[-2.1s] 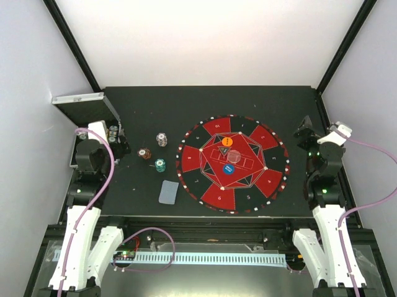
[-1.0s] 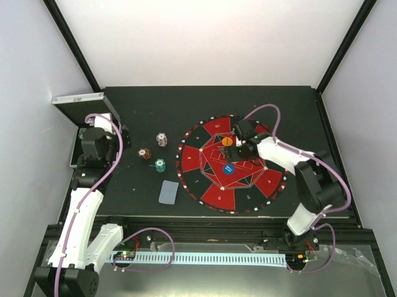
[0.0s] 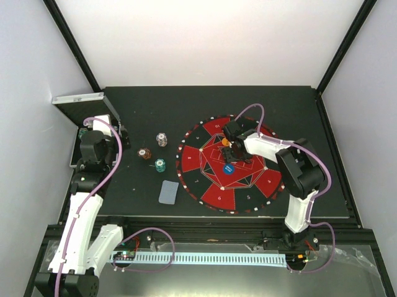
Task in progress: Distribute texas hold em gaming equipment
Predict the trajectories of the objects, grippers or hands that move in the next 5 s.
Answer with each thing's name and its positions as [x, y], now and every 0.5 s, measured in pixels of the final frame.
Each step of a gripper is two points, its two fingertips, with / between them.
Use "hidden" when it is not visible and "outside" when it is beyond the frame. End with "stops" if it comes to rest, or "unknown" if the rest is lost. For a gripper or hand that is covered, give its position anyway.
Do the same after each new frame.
black triangular all-in marker: [224, 150] [224, 150] hidden [224, 150] hidden hidden hidden hidden hidden hidden [232, 187]
right gripper: [228, 162]/[226, 152] [229, 163]/[226, 153] [223, 176]/[218, 165] [215, 189]/[210, 179] [212, 182]/[206, 167] [215, 158]/[211, 145] [216, 156]/[213, 145] [219, 156]/[217, 146] [226, 167]/[223, 157] [233, 188]/[229, 179] [229, 189]/[225, 177]

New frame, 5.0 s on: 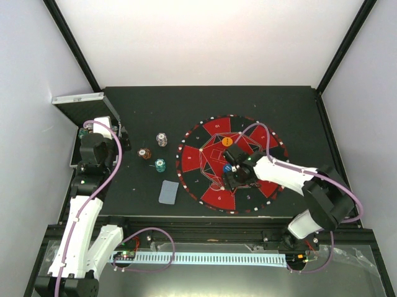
blue small blind button: [228, 169] [228, 169] [228, 169] [221, 163] [212, 155] [203, 148] stops
right gripper: [231, 190]/[226, 180] [227, 181]/[223, 169] [225, 174]/[222, 164] [217, 167]/[213, 157] [207, 159]/[204, 149] [198, 152]/[194, 142] [204, 151]/[200, 140] [212, 151]/[208, 138] [218, 149]/[214, 137] [220, 147]/[217, 136] [234, 146]/[232, 136]

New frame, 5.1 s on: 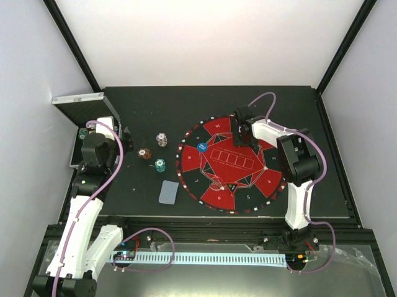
left gripper: [128, 129]/[132, 150] [128, 129]/[132, 150] [128, 129]/[133, 150] [128, 129]/[133, 150] [128, 129]/[133, 150] [133, 130]/[136, 150] [143, 133]/[144, 150] [147, 137]/[147, 153] [149, 139]/[147, 154] [150, 144]/[145, 155] [148, 148]/[142, 155]
right gripper: [236, 146]/[234, 136] [241, 153]/[239, 142] [246, 151]/[245, 141] [251, 149]/[251, 139] [249, 148]/[249, 137] [248, 146]/[248, 131] [250, 145]/[250, 127] [247, 150]/[247, 134] stops

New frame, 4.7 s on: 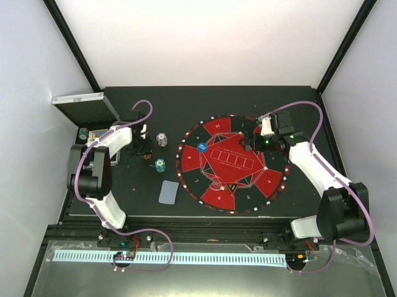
left gripper: [149, 147]/[143, 155] [148, 148]/[142, 155] [148, 148]/[141, 155] [169, 153]/[164, 162] [195, 177]/[189, 187] [212, 196]/[206, 206] [217, 191]/[211, 202] [220, 186]/[213, 198] [190, 167]/[184, 180] [156, 146]/[151, 160] [151, 145]/[145, 157]
right gripper: [246, 150]/[246, 133] [246, 150]/[246, 134] [246, 150]/[246, 134] [248, 150]/[248, 133] [254, 151]/[255, 133] [260, 153]/[262, 135] stops

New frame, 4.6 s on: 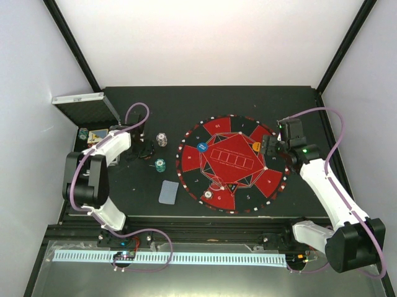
orange-and-black poker chip stack: [145, 153] [145, 153] [145, 153] [145, 153] [145, 152] hidden hidden [192, 139] stops
left gripper: [151, 144]/[146, 158] [151, 145]/[145, 157] [150, 147]/[143, 156] [149, 148]/[142, 156] [152, 145]/[144, 153] [169, 139]/[161, 146] [188, 135]/[180, 141] [195, 136]/[187, 141] [196, 136]/[186, 141] [198, 125]/[188, 134] [163, 140]/[159, 154]

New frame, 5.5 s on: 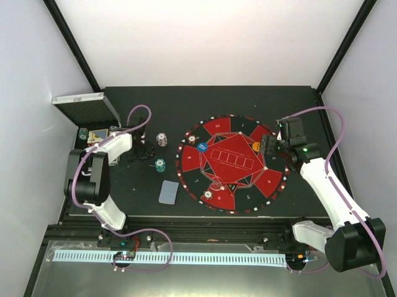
orange-and-black poker chip stack: [146, 155] [146, 155] [146, 155] [146, 155] [150, 152] hidden hidden hidden hidden [226, 160] [226, 160]
left gripper: [153, 146]/[147, 159] [153, 148]/[142, 158] [151, 150]/[142, 157] [151, 151]/[142, 157] [158, 148]/[149, 154] [213, 145]/[205, 151] [234, 153]/[227, 159] [220, 153]/[214, 161] [173, 138]/[172, 153] [142, 128]/[143, 147] [141, 127]/[143, 146]
right gripper: [261, 153]/[263, 135] [260, 152]/[262, 134] [259, 152]/[262, 134] [259, 152]/[262, 134] [259, 152]/[262, 134] [264, 152]/[268, 133] [268, 152]/[273, 134] [257, 155]/[261, 137] [233, 156]/[234, 138] [216, 159]/[215, 144] [219, 161]/[218, 150]

